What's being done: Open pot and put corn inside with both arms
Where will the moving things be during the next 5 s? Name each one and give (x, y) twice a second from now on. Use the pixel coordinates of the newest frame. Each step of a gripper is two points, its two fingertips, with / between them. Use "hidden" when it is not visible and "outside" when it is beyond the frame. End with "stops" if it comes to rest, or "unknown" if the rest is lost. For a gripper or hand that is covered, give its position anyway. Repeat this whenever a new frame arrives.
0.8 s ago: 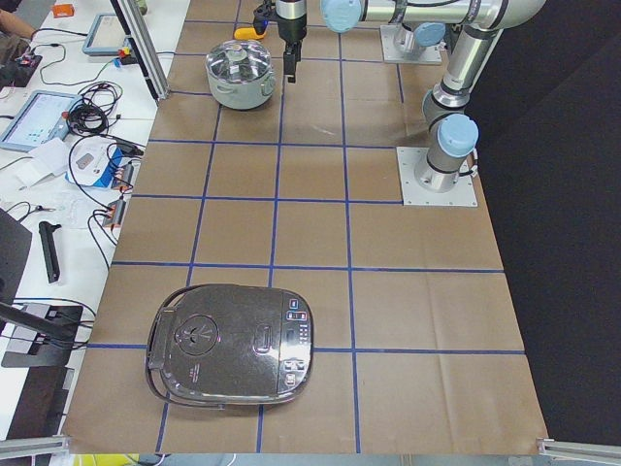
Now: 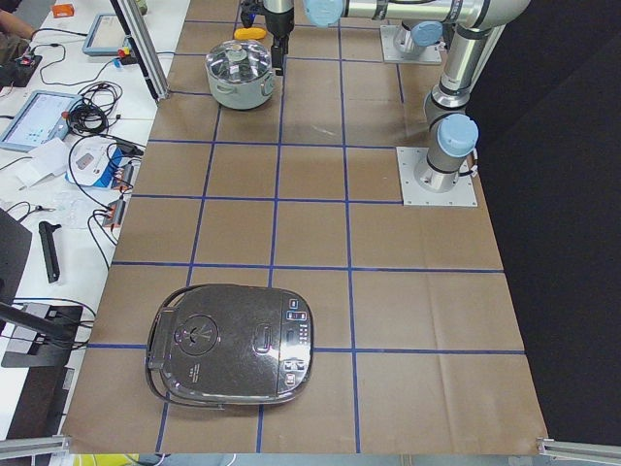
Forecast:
glass pot lid: (239, 60) (239, 60) (239, 60) (239, 60) (239, 60) (232, 67) (223, 76) (224, 107) (232, 155) (235, 164) (237, 169)
left gripper: (278, 76)/(278, 67) (242, 59)/(242, 51) (236, 57)/(236, 49) (234, 57)/(235, 49) (233, 60)/(234, 53) (226, 65)/(227, 59) (218, 71)/(219, 65) (219, 103)/(220, 97) (226, 153)/(227, 146) (232, 140)/(232, 132) (237, 121)/(237, 112)
right gripper: outside outside outside (253, 39)/(253, 29) (252, 37)/(252, 31) (251, 37)/(251, 31) (251, 36)/(251, 30) (246, 48)/(246, 42) (238, 68)/(238, 62) (238, 73)/(238, 67) (238, 77)/(238, 70)

